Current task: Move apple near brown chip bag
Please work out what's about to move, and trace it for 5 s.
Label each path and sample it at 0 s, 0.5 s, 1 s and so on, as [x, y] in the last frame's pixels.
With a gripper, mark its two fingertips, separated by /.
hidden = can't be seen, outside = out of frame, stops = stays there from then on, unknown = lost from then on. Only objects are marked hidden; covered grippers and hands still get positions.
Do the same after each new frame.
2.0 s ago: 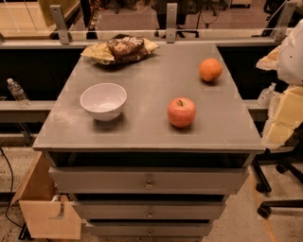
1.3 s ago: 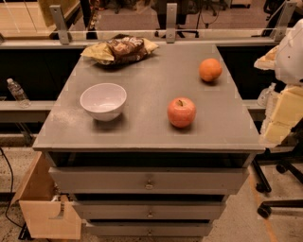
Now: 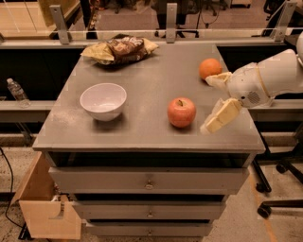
red apple: [182, 112] [182, 112] [182, 112] [180, 111] [177, 108] [178, 107] [180, 108] stops
robot gripper: [203, 131]/[206, 79] [195, 134]/[199, 84] [189, 131]/[192, 93] [183, 126]/[187, 100] [181, 122]/[184, 99] [183, 121]/[185, 99] [185, 122]/[187, 100] [188, 126]/[190, 97] [190, 130]/[192, 95] [193, 133]/[193, 88] [187, 133]/[185, 88]

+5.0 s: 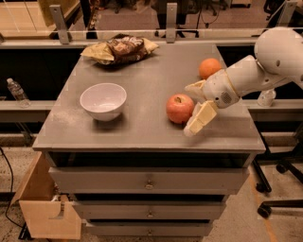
red apple: [180, 109] [180, 108] [180, 106] [191, 93] [200, 84] [194, 80] [177, 65] [157, 50] [146, 47] [139, 47] [137, 49]
robot gripper: [187, 133]/[185, 88] [177, 126]/[177, 95] [174, 120]/[176, 95] [185, 107]/[187, 82] [195, 99]/[196, 73] [187, 94]/[190, 69] [169, 78]/[174, 54] [149, 63]/[156, 40] [138, 58]/[145, 38] [130, 56]/[138, 38] [127, 56]/[135, 40]

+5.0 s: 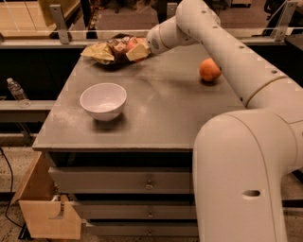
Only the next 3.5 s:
red apple: [137, 49] [138, 52] [139, 56] [138, 57] stops
robot gripper: [127, 56]/[135, 40] [128, 58]/[136, 42] [129, 61]/[137, 46] [128, 63]/[136, 47] [127, 64]/[135, 48] [124, 66]/[135, 47] [121, 68]/[136, 43] [129, 65]/[142, 40]

